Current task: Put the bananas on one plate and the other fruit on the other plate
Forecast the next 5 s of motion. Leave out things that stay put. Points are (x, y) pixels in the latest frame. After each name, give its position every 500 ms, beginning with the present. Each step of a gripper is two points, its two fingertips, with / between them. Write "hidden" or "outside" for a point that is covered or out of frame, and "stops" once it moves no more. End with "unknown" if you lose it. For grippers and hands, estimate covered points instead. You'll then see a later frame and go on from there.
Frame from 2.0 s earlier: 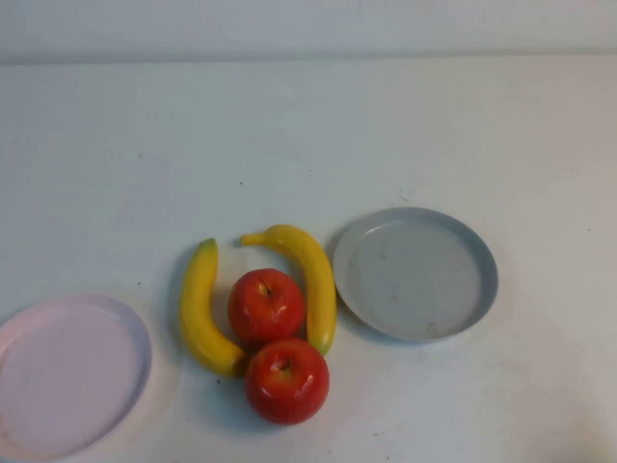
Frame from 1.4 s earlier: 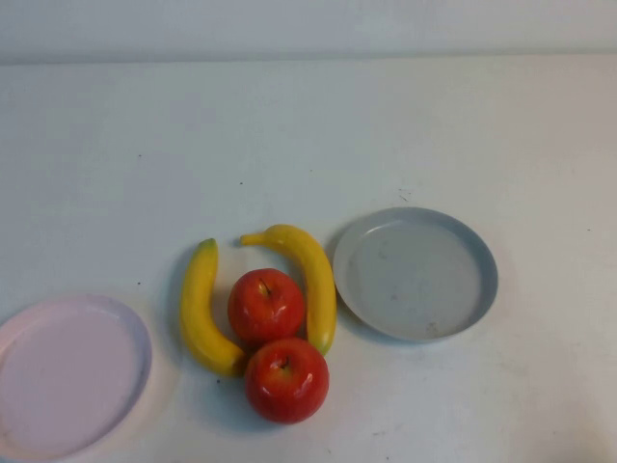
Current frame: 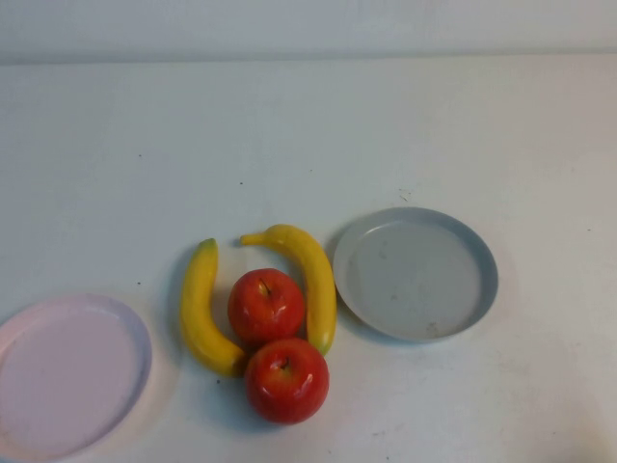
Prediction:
robot's left gripper: outside (39, 400)/(39, 400) (83, 366)/(83, 366) (234, 343)/(234, 343) (279, 342)/(296, 357) (264, 340)/(303, 377) (271, 344)/(306, 386) (266, 336)/(306, 388) (269, 345)/(308, 397) (275, 345)/(313, 396) (279, 348)/(311, 391)

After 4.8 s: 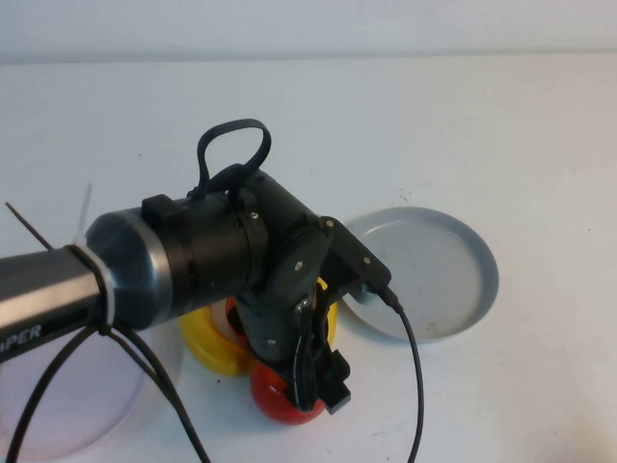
red apple: (291, 382) (289, 378) (174, 344) (94, 327) (85, 336) stops
red apple: (263, 308) (263, 308) (263, 308) (263, 308) (263, 308) (263, 308) (263, 308) (262, 304) (254, 296) (167, 280) (21, 346)
robot's left gripper: (278, 348)/(311, 391) (276, 344)/(309, 386) (184, 319)/(224, 356) (56, 300)/(102, 320) (51, 309)/(112, 331) (94, 232)/(158, 264) (237, 252)/(281, 296) (246, 267)/(287, 311) (250, 268)/(284, 305) (189, 211)/(231, 251) outside/(12, 329)

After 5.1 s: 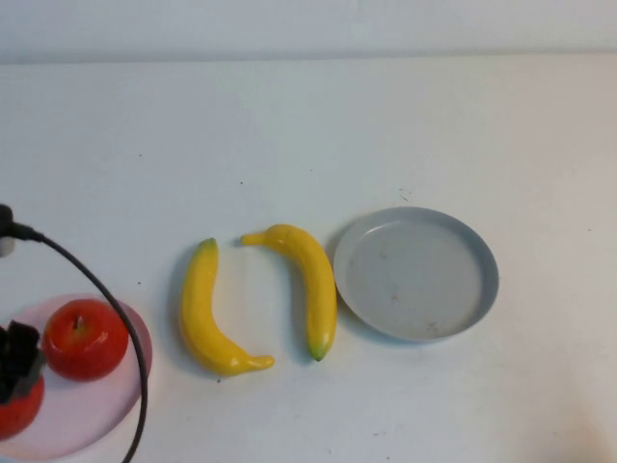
red apple: (85, 340) (88, 330) (89, 327) (90, 331) (90, 329) (88, 330) (87, 331) stops
red apple: (1, 397) (19, 393) (19, 373) (4, 352) stops
robot's left gripper: outside/(8, 375) outside/(41, 402) outside/(40, 383) outside outside outside outside outside stops

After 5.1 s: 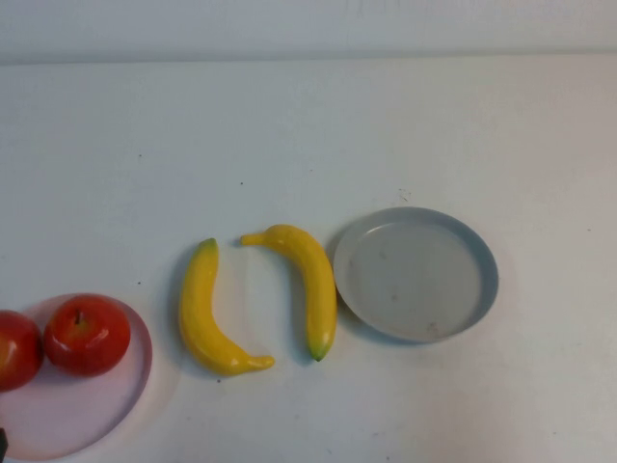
yellow banana: (306, 279) (306, 279) (306, 279) (306, 279) (306, 279) (304, 276) (335, 185) (375, 223) (415, 260) (442, 277) (441, 277)
robot's right gripper: outside (580, 273)/(580, 273) (372, 278)/(372, 278) (294, 252)/(323, 235) (293, 265)/(320, 246) (288, 259)/(309, 245) (325, 164)/(354, 155) (449, 240)/(479, 235) (436, 257)/(469, 251) (338, 242)/(371, 229) (218, 357)/(244, 324)

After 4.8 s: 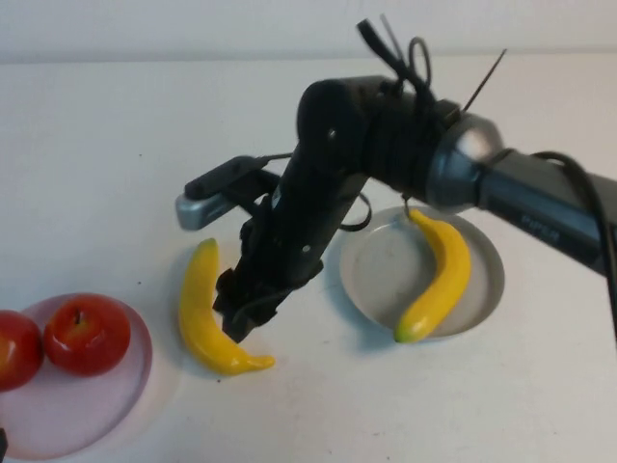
yellow banana: (209, 320) (209, 320) (221, 308) (262, 282) (352, 263) (388, 253) stops
robot's right gripper: (236, 328)/(267, 302) (196, 360)/(221, 324) (209, 359)/(231, 331) (263, 294)/(291, 280) (365, 273)/(394, 269) (366, 285)/(410, 279) (340, 232)/(344, 231) (477, 226)/(478, 225) (587, 347)/(587, 347) outside outside

